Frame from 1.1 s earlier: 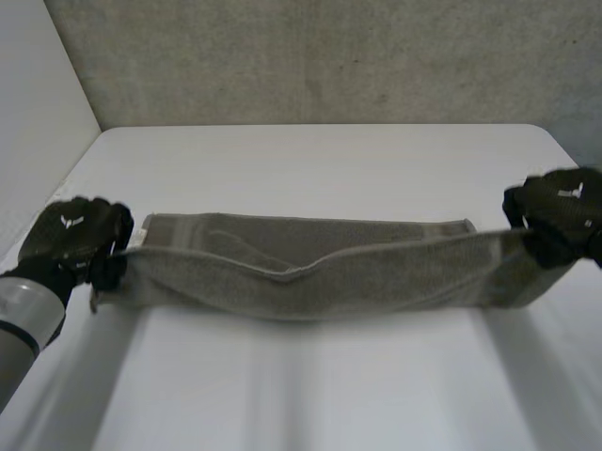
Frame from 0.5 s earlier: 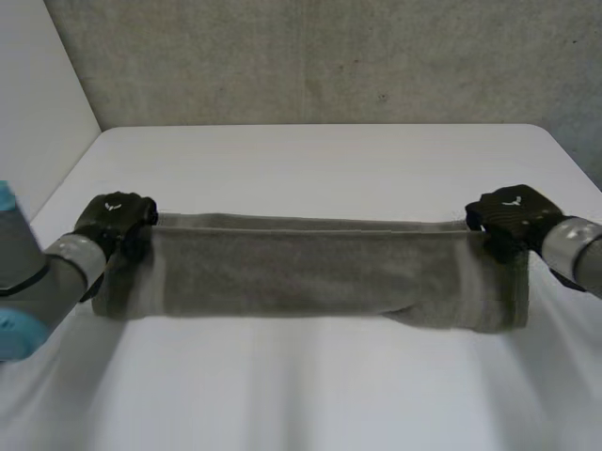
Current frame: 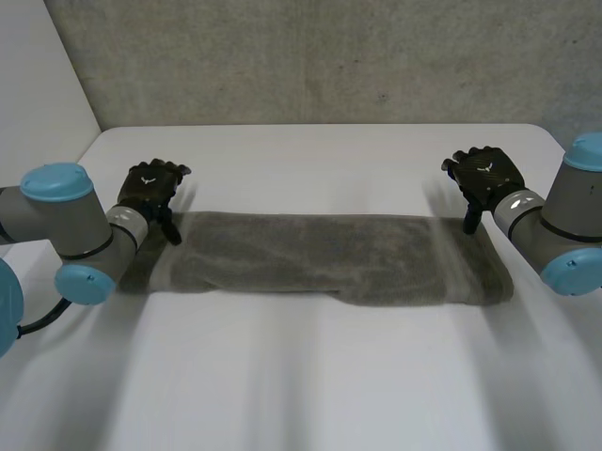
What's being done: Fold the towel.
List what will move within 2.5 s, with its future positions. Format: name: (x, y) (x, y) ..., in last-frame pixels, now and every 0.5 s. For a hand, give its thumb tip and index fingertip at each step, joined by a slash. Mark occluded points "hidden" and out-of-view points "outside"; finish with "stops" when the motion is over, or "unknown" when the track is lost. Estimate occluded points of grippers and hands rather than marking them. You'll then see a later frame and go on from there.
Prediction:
grey-green towel: (320, 256) (328, 257) (337, 258) (339, 265) (346, 269) (356, 271)
left robot hand: (176, 241)/(189, 171) (176, 258)/(186, 181) (177, 274)/(182, 191) (182, 278)/(189, 193) (208, 278)/(221, 190) (250, 275)/(269, 185)
right robot hand: (468, 231)/(444, 166) (499, 253)/(479, 207) (529, 275)/(515, 248) (374, 279)/(341, 237) (360, 281)/(327, 237) (439, 280)/(418, 244)

